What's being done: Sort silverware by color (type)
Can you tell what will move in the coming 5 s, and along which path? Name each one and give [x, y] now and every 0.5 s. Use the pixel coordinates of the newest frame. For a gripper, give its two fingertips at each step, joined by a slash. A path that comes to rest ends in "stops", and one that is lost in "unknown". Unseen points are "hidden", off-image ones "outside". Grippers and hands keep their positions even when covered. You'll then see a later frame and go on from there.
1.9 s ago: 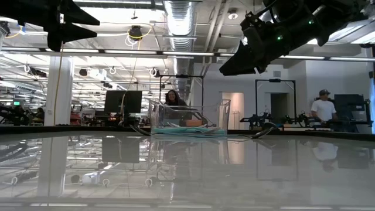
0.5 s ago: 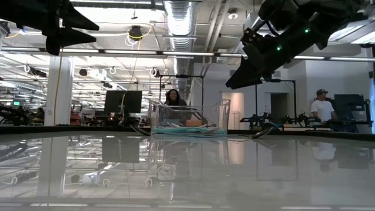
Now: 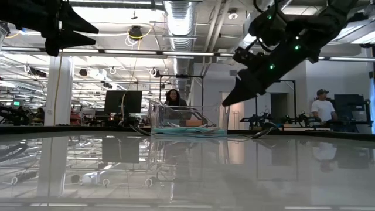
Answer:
robot's right gripper: [222, 105]/[226, 104] [223, 112]/[227, 110] [226, 123]/[229, 119] [226, 124]/[227, 120] [224, 134]/[225, 130] [224, 133]/[226, 128] [225, 133]/[226, 129] [224, 133]/[225, 129] [217, 129]/[218, 126] [219, 142]/[220, 139] [222, 145]/[223, 143]

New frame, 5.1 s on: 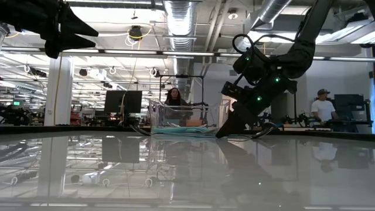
gray utensil: [254, 135] [255, 137] [255, 137] [255, 137] [255, 137] [255, 137] [255, 137] [255, 137] [255, 137] [255, 137] [249, 128]
robot's right gripper: [222, 145]/[223, 143] [223, 145]/[223, 144] [223, 145]/[224, 144] [220, 141]/[220, 141] [217, 140]/[218, 139] [217, 138]/[218, 136] [232, 131]/[233, 130] [235, 139]/[236, 137] [236, 142]/[237, 141] [236, 141]/[236, 141] [233, 139]/[234, 139]

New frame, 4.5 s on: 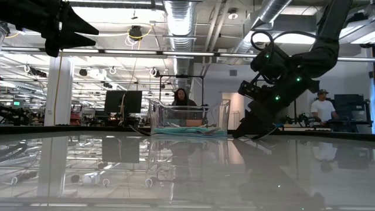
gray utensil: [255, 137] [249, 128] [242, 119] [231, 104] [215, 79] [204, 54] [198, 28] [160, 16] [117, 7] hidden hidden
robot's right gripper: [236, 141]/[236, 141] [233, 139]/[234, 139] [224, 125]/[224, 125] [205, 103]/[206, 103] [188, 74]/[189, 74] [178, 48]/[178, 49] [169, 15]/[170, 16] [153, 1]/[154, 2] outside outside outside

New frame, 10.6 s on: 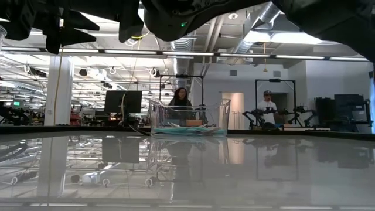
robot's right gripper: outside outside outside outside outside outside outside outside outside [198, 21]/[198, 28] [185, 64]/[187, 68]

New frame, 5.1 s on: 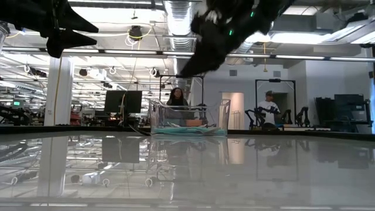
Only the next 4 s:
robot's right gripper: [181, 71]/[183, 75] [166, 98]/[170, 99] [168, 100]/[172, 101] [163, 97]/[167, 98] [164, 97]/[168, 98] [168, 98]/[171, 98] [166, 121]/[169, 119] [155, 128]/[159, 126] [163, 131]/[167, 128]

